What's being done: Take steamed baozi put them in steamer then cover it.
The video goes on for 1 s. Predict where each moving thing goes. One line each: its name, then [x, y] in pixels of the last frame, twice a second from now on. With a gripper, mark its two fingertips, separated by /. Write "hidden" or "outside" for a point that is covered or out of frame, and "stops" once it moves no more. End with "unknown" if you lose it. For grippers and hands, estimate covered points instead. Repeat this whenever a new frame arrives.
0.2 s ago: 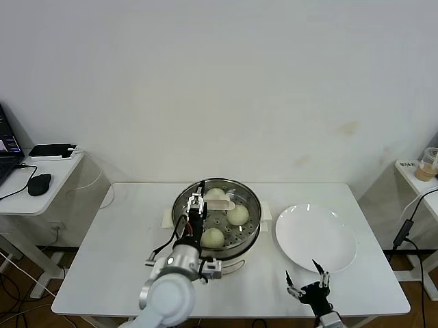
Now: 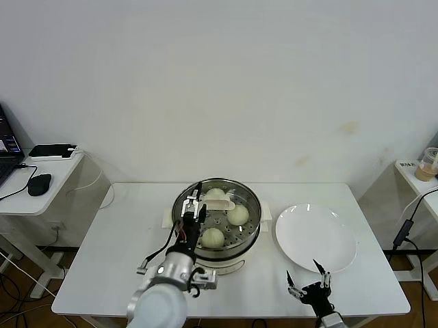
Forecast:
robot's left gripper: [201, 170]/[207, 192] [150, 182]/[176, 198] [112, 218]/[146, 222]
robot's right gripper: [317, 251]/[290, 261] [325, 246]/[297, 256] [327, 249]/[299, 258]

